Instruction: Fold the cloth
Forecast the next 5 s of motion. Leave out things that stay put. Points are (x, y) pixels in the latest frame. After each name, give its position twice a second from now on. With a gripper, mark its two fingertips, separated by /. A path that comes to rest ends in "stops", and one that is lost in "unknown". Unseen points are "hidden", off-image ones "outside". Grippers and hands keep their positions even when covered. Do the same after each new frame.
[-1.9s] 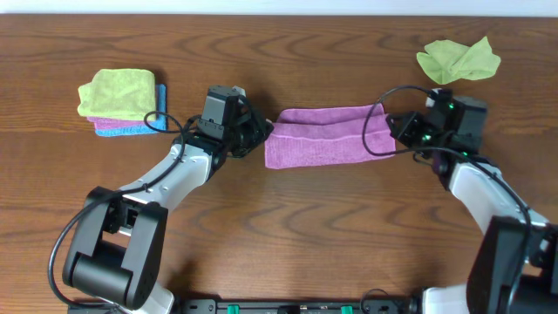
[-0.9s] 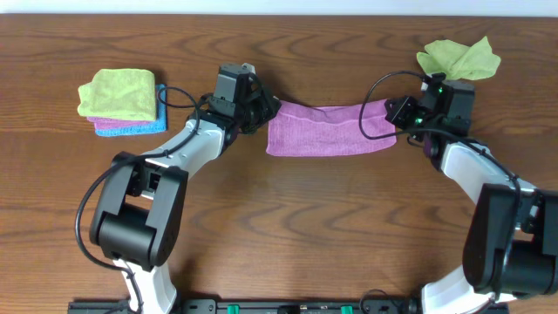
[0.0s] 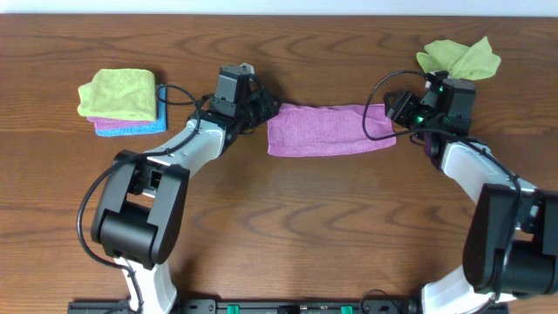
purple cloth: (330, 131) (330, 126) (330, 124) (330, 124) (330, 124) (330, 124) (330, 124) (327, 124) (318, 123) (309, 123) (302, 122)
robot's left gripper: (268, 107)/(280, 100) (250, 106)/(272, 92) (257, 96)/(270, 92) (287, 113)/(288, 113) (284, 126)/(284, 126) (282, 125)/(282, 125) (279, 129)/(280, 129) stops
robot's right gripper: (385, 96)/(402, 105) (377, 99)/(395, 110) (379, 125)/(400, 140) (374, 134)/(402, 157) (370, 132)/(396, 155) (368, 127)/(392, 151) (369, 121)/(392, 145) (363, 120)/(379, 138) (368, 122)/(368, 122) (331, 129)/(331, 129) (312, 121)/(312, 121)

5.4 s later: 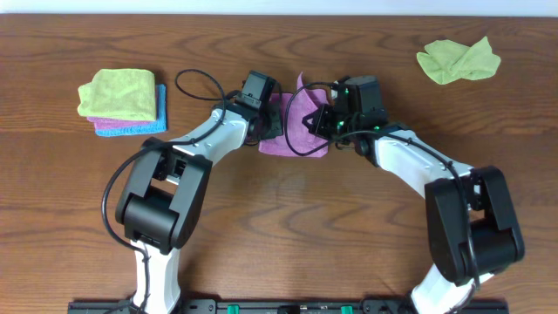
purple cloth: (296, 121) (291, 121) (288, 121) (287, 120) (285, 119) (283, 121) stops
robot's left gripper: (271, 128)/(272, 127) (269, 115)/(270, 115) (242, 103)/(243, 103) (239, 98)/(239, 98) (238, 94)/(239, 93) (238, 93)/(238, 93) (236, 91)/(238, 91) (209, 97)/(248, 87) (213, 103)/(251, 92) (222, 115)/(258, 101) (224, 142)/(256, 121)
robot's right gripper: (304, 121)/(304, 121) (297, 124)/(297, 124) (286, 124)/(286, 124) (282, 124)/(282, 124) (280, 118)/(280, 118) (261, 120)/(279, 123) (258, 118)/(288, 124) (349, 122)/(389, 118) (408, 207)/(462, 208) (417, 210)/(470, 216) (416, 219)/(468, 226)

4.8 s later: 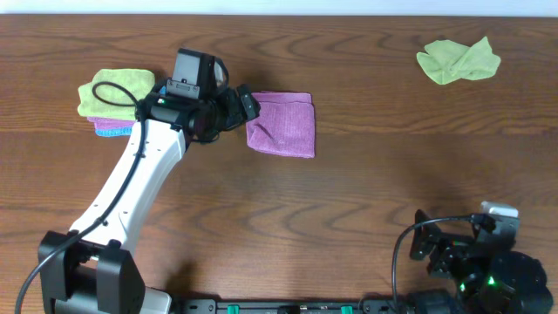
purple cloth: (281, 124) (281, 124) (281, 124) (281, 124) (281, 124) (281, 124) (282, 123) (287, 121) (291, 117) (253, 98) (210, 75)
robot's left gripper: (223, 126)/(257, 108) (242, 150)/(268, 128) (249, 155)/(274, 132) (253, 151)/(277, 128) (250, 151)/(273, 127) (252, 150)/(274, 126) (254, 147)/(275, 123) (266, 142)/(271, 138) (271, 131)/(272, 130) (238, 95)/(239, 95) (203, 62)/(204, 61)
robot's right gripper: (418, 212)/(470, 219) (416, 224)/(468, 232) stops

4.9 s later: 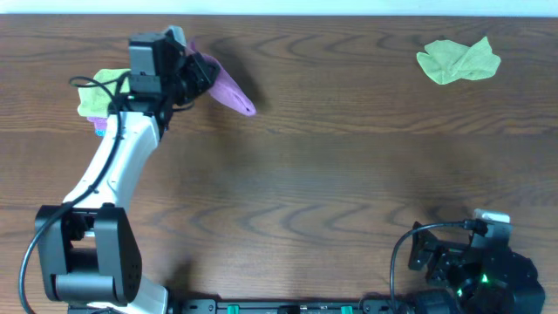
purple cloth: (218, 81) (187, 58) (164, 38) (146, 39) (147, 44) (147, 58) (137, 71) (131, 83) (125, 87) stops
robot's left gripper: (213, 67)/(214, 66) (169, 49)/(170, 48) (153, 22)/(153, 21) (130, 22)/(131, 22) (134, 30)/(134, 29) (136, 44)/(137, 43) (118, 62)/(118, 62) (106, 78)/(106, 77) (89, 93)/(90, 92) (79, 103)/(89, 89) (73, 102)/(86, 79)

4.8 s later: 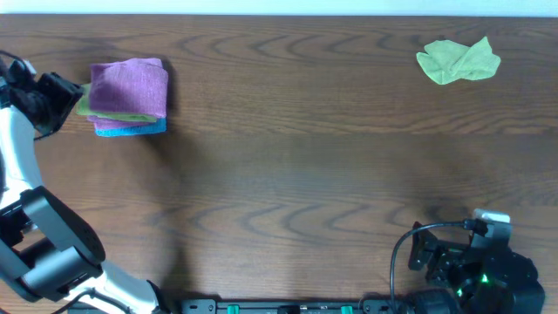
robot's left gripper: (68, 108)/(81, 89) (116, 82)/(137, 55) (133, 48)/(163, 32) (117, 68)/(167, 71) (113, 147)/(167, 151) (130, 205)/(177, 204) (121, 224)/(166, 213) (131, 229)/(173, 219) stops

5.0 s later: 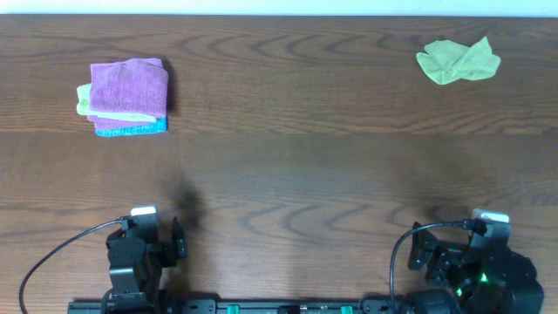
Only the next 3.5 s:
robot's right gripper: (415, 224)/(467, 232) (407, 191)/(455, 200) (392, 204)/(437, 206) (386, 214)/(430, 212) stops

